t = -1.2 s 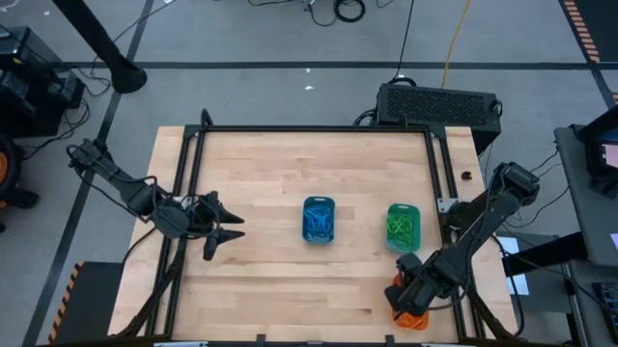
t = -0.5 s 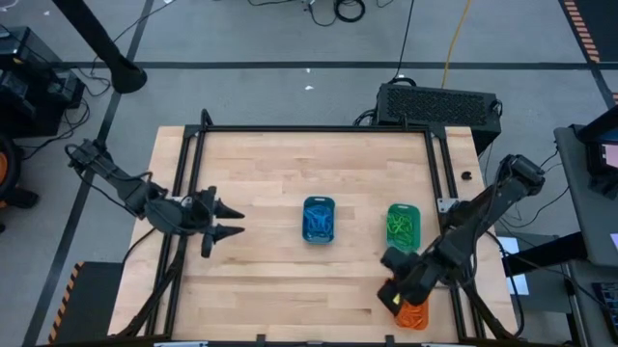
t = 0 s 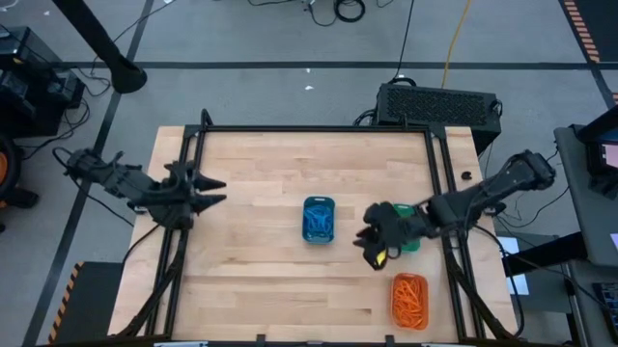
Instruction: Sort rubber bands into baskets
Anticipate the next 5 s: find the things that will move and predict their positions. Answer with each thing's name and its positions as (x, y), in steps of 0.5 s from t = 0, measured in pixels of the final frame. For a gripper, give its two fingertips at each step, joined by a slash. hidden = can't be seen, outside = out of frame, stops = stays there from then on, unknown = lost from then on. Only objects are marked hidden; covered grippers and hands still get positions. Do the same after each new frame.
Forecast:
robot's right gripper: (355, 244)/(357, 238) (346, 211)/(348, 205) (349, 190)/(351, 185) (370, 189)/(372, 185) (386, 184)/(388, 180) (386, 191)/(388, 188) stops

